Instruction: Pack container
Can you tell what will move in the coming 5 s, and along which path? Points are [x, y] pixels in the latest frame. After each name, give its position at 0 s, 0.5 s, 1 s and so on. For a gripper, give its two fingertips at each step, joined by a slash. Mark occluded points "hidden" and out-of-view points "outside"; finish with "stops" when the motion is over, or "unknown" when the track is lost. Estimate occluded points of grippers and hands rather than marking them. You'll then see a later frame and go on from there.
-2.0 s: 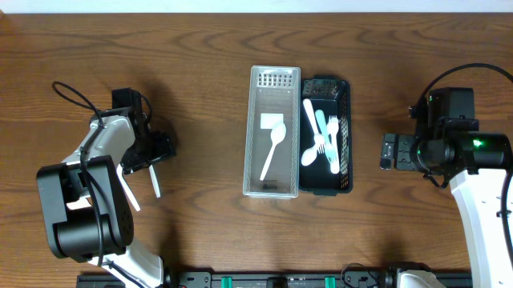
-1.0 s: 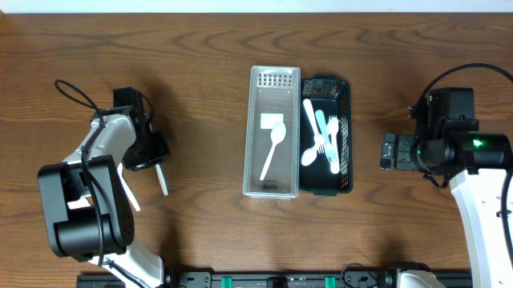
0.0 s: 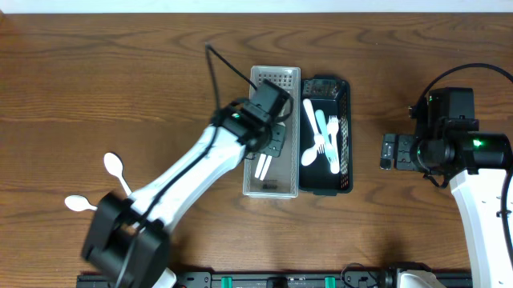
white plastic spoon: [122, 182] [122, 182] [122, 182] [122, 182] [122, 182] [122, 182] [125, 175] [139, 167] [240, 131] [255, 149] [260, 161]
robot's left gripper: [269, 140]/[270, 140] [243, 131]/[270, 140] [86, 154]/[124, 126] [94, 186]/[123, 157] [108, 188]/[136, 162] [111, 183]/[134, 163] [123, 174]/[124, 173] [140, 160]/[141, 160] [247, 125]/[248, 125] [268, 142]/[273, 144] [226, 119]/[247, 123]

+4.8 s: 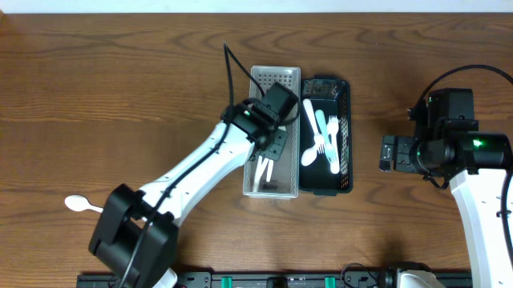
white plastic spoon: [96, 207] [96, 207] [96, 207] [96, 207] [96, 207] [96, 207] [107, 193] [117, 179] [188, 149] [252, 141] [270, 149]
robot's left gripper: [255, 138]/[273, 145] [109, 131]/[128, 116] [68, 201]/[75, 179] [85, 217]/[90, 197] [92, 219]/[98, 199] [90, 217]/[97, 192] [94, 204]/[94, 202] [110, 197]/[111, 196] [185, 122]/[186, 121] [266, 135]/[267, 135] [255, 135]/[272, 142]

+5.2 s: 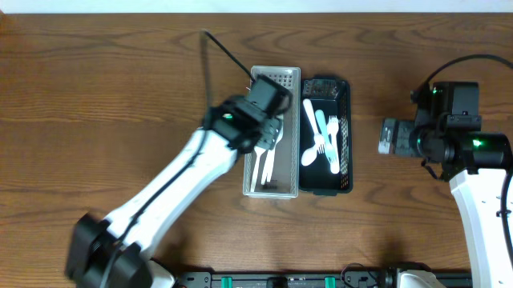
robot's left gripper: [238, 115]/[267, 126] [131, 73]/[174, 65] [89, 81]/[135, 69] [87, 133]/[135, 117] [103, 157]/[147, 142] stops
robot's right gripper: [382, 130]/[427, 134] [383, 59]/[428, 57] [384, 65]/[430, 56] [392, 120]/[444, 114] [397, 140]/[448, 140] [384, 174]/[429, 171] [378, 207]/[420, 202] [372, 154]/[420, 148] [370, 161]/[414, 157] stops

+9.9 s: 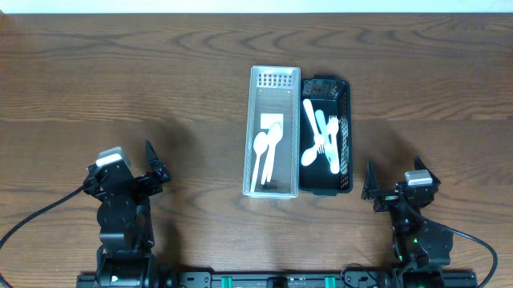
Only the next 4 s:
robot's left gripper: [103, 157]/[147, 142] [103, 157]/[147, 142] [103, 158]/[147, 143] [97, 163]/[146, 152] [138, 160]/[182, 163] [144, 161]/[186, 164] stops

